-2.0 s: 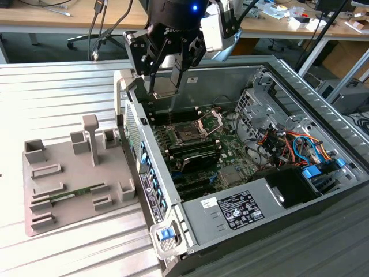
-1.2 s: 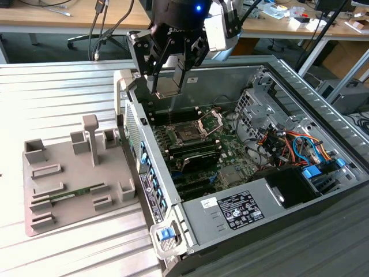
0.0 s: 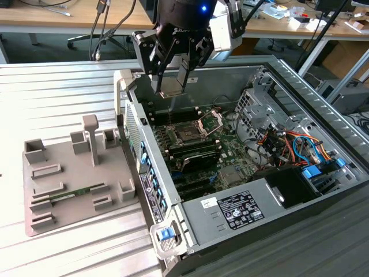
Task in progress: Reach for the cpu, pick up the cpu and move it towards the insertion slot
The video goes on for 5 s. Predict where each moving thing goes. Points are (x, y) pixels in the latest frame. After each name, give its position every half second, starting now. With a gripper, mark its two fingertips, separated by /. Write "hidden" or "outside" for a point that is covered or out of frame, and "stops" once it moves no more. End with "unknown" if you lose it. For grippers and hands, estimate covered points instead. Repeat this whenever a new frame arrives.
square silver cpu: (171, 87) (173, 87) (174, 86) (176, 86) (178, 86) (179, 86) (181, 86) (182, 86) (184, 85) (186, 85) (188, 85)
gripper: (179, 85)/(157, 89) (180, 85)/(158, 89) (182, 84)/(160, 89) (183, 84)/(162, 89) (184, 84)/(163, 89) (186, 84)/(165, 88) (188, 84)/(166, 88) (189, 84)/(168, 88) (191, 84)/(170, 88) (192, 84)/(172, 88) (194, 83)/(173, 88)

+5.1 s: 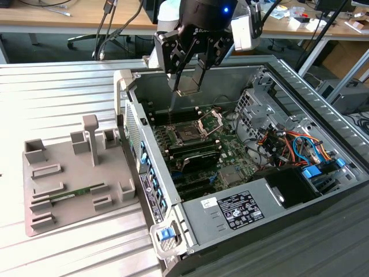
square silver cpu: (188, 85) (189, 85) (191, 85) (193, 85) (194, 85) (195, 85) (196, 85) (198, 85) (200, 84) (201, 84) (203, 84)
gripper: (194, 83)/(174, 88) (196, 83)/(175, 87) (197, 83)/(177, 87) (198, 83)/(178, 87) (200, 83)/(180, 87) (201, 83)/(181, 87) (202, 83)/(182, 87) (203, 83)/(184, 87) (205, 82)/(185, 87) (206, 82)/(187, 86) (208, 82)/(189, 86)

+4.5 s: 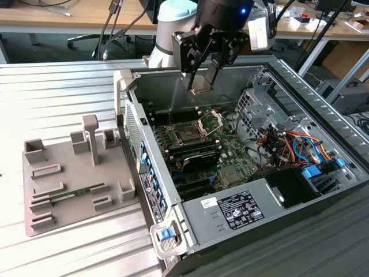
square silver cpu: (201, 84) (203, 84) (204, 84) (205, 84) (206, 84) (208, 84) (210, 84) (211, 84) (215, 83) (219, 83) (220, 83)
gripper: (206, 82)/(187, 86) (208, 82)/(189, 86) (209, 82)/(190, 86) (211, 82)/(192, 86) (212, 82)/(193, 86) (213, 82)/(194, 86) (214, 82)/(196, 86) (216, 81)/(197, 85) (217, 81)/(198, 85) (224, 81)/(206, 85) (225, 81)/(207, 85)

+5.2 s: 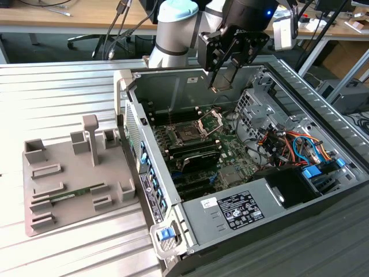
square silver cpu: (221, 83) (222, 83) (223, 83) (224, 83) (226, 83) (227, 83) (228, 83) (229, 83) (230, 82) stops
gripper: (226, 81)/(208, 84) (227, 80)/(209, 84) (228, 80)/(211, 84) (229, 80)/(212, 84) (230, 80)/(213, 84) (231, 80)/(214, 84) (232, 80)/(215, 84) (233, 80)/(216, 84) (234, 80)/(217, 84) stops

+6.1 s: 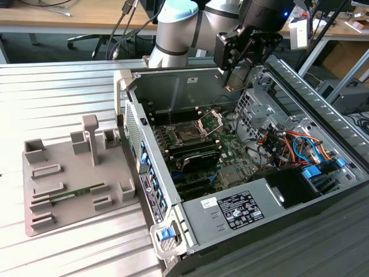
square silver cpu: (235, 82) (235, 82) (236, 82) (238, 82) (238, 82) (239, 81) (240, 81) (241, 81) stops
gripper: (239, 79)/(222, 83) (240, 79)/(223, 83) (241, 79)/(224, 83) (241, 79)/(225, 83) (242, 79)/(226, 83) (243, 79)/(227, 83) (244, 79)/(228, 83) (245, 79)/(229, 83) stops

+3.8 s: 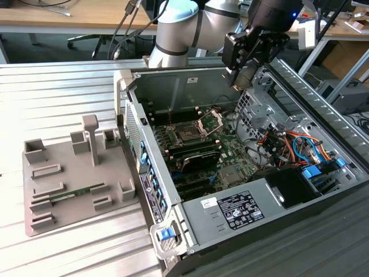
square silver cpu: (242, 81) (242, 81) (243, 81) (244, 81) (245, 81) (246, 81) (247, 81) stops
gripper: (246, 79)/(229, 83) (246, 79)/(230, 82) (247, 79)/(231, 82) (248, 79)/(232, 82) (249, 79)/(233, 82) (250, 79)/(234, 82) (251, 78)/(235, 82) (251, 78)/(236, 82) stops

